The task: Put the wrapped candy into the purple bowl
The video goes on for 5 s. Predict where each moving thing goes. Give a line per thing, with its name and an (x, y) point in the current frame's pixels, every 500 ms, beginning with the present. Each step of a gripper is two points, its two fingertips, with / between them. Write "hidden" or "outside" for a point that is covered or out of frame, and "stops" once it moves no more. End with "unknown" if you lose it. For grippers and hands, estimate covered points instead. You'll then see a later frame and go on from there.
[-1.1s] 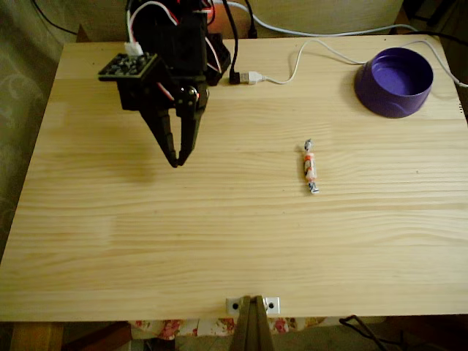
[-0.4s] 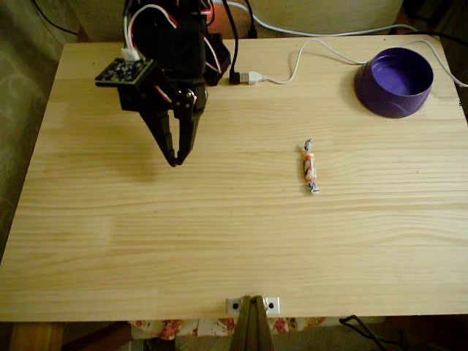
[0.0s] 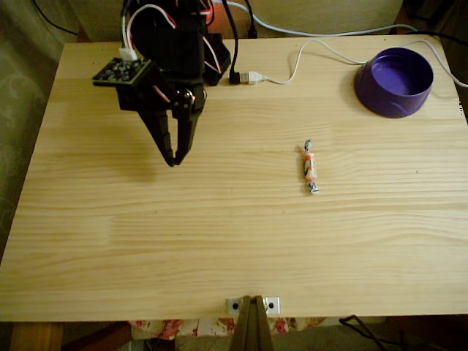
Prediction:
gripper: (174, 165)/(176, 165) (180, 160)/(181, 160) (207, 153)/(209, 153) (275, 138)/(277, 138) (304, 146)/(318, 144) (304, 157)/(326, 155) (300, 170)/(321, 168) (299, 167)/(320, 166) (297, 167)/(312, 166) (297, 167)/(305, 167) (341, 162)/(352, 160)

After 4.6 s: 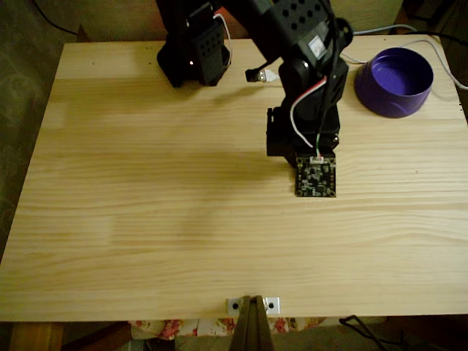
wrapped candy: hidden hidden hidden (434, 19) (426, 35) (413, 58) (398, 81) stops
gripper: (296, 166)/(304, 166) (367, 153)/(379, 149) (461, 44)/outside (441, 29)/(442, 20) (426, 48)/(427, 40) (424, 52)/(425, 44) (423, 54)/(425, 39) (432, 82)/(433, 80) (259, 166)/(262, 165) (172, 172)/(174, 172) (165, 170)/(167, 170)

